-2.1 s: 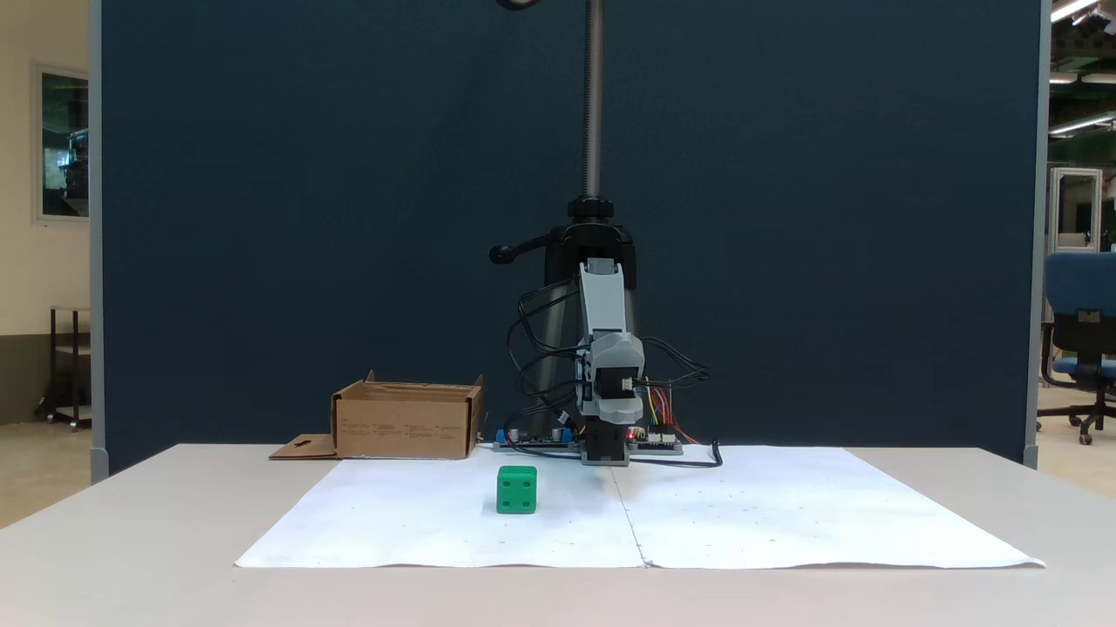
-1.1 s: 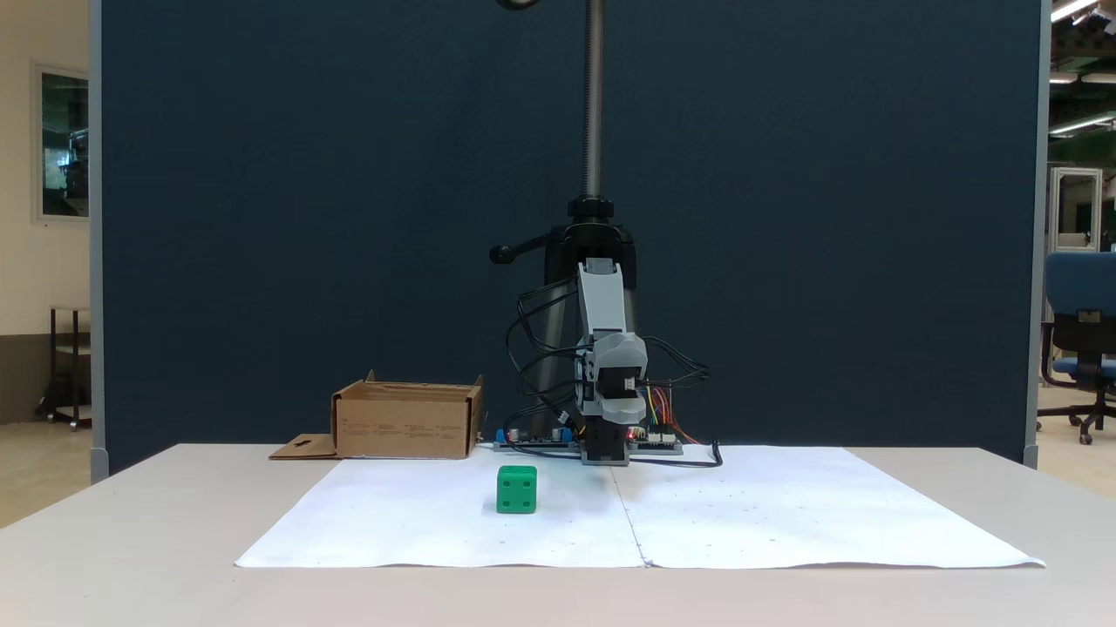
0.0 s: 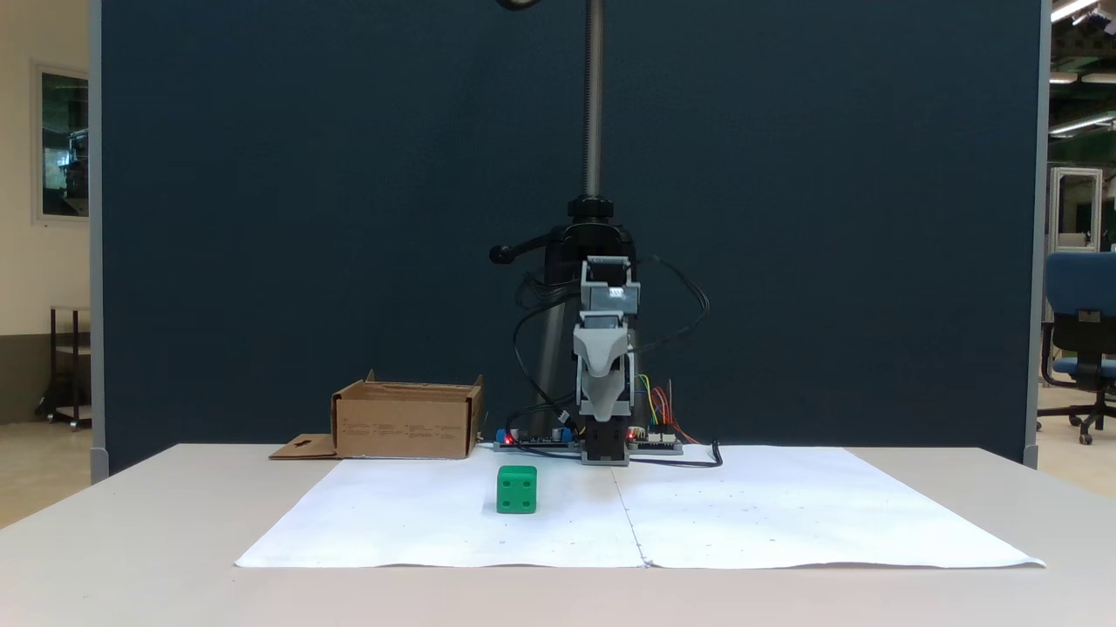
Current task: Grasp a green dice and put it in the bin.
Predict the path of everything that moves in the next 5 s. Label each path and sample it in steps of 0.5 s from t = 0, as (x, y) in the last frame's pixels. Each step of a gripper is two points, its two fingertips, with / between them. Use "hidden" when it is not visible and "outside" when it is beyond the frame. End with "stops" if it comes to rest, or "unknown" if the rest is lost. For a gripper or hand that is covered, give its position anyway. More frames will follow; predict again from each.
gripper: (608, 359)/(610, 395) (540, 383)/(552, 410) (533, 430)/(535, 438) (530, 454)/(531, 456) (519, 473)/(522, 471) (517, 494)/(519, 489) (515, 504)/(517, 498) (498, 509)/(504, 501) (499, 517)/(504, 508) stops

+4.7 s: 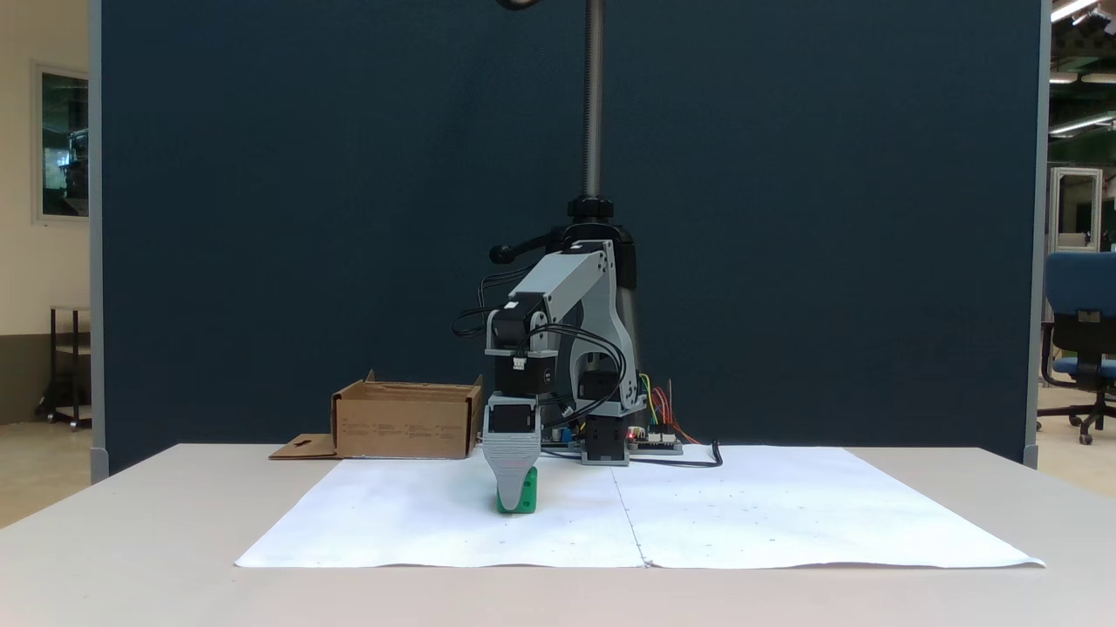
green dice: (516, 489) (517, 488) (514, 478) (481, 441) (430, 391) (380, 340) (387, 381) (392, 399) hidden hidden hidden
gripper: (502, 518)/(505, 511) (503, 522)/(506, 516) (499, 520)/(502, 515) (450, 407)/(461, 419) (325, 319)/(344, 338) (338, 322)/(357, 338) (348, 375)/(369, 386) (337, 379)/(375, 394) (324, 312)/(361, 340) (370, 205)/(394, 258) (554, 186)/(561, 247)

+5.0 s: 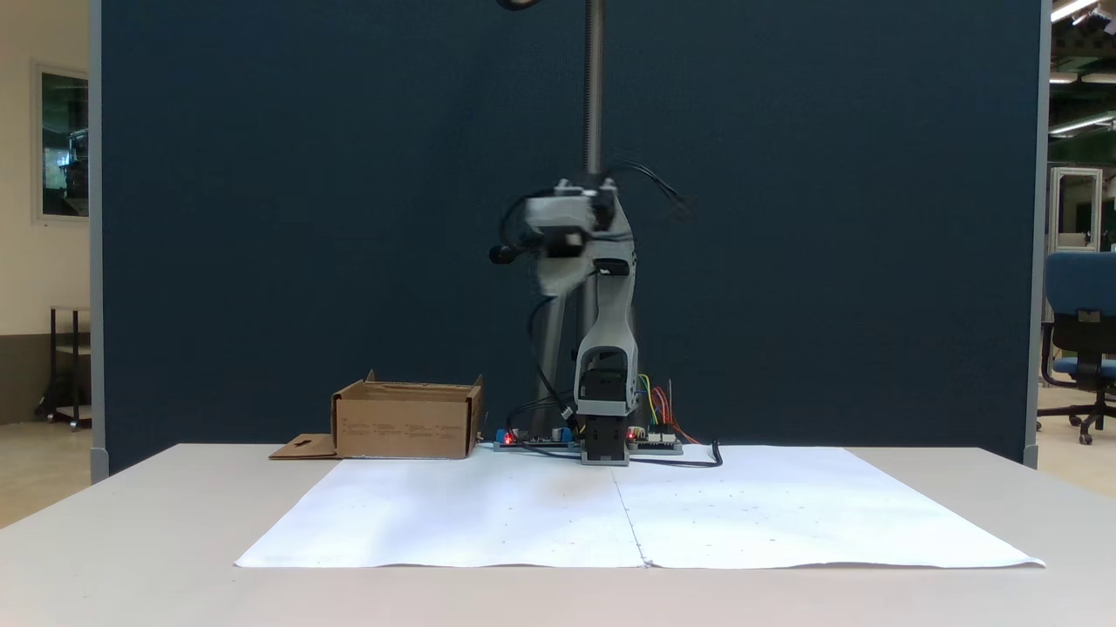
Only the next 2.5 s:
gripper: (554, 186)/(561, 247) (609, 309)/(610, 365) (618, 387)/(617, 436) (621, 355)/(621, 410) (626, 289)/(629, 344) (623, 273)/(626, 326)

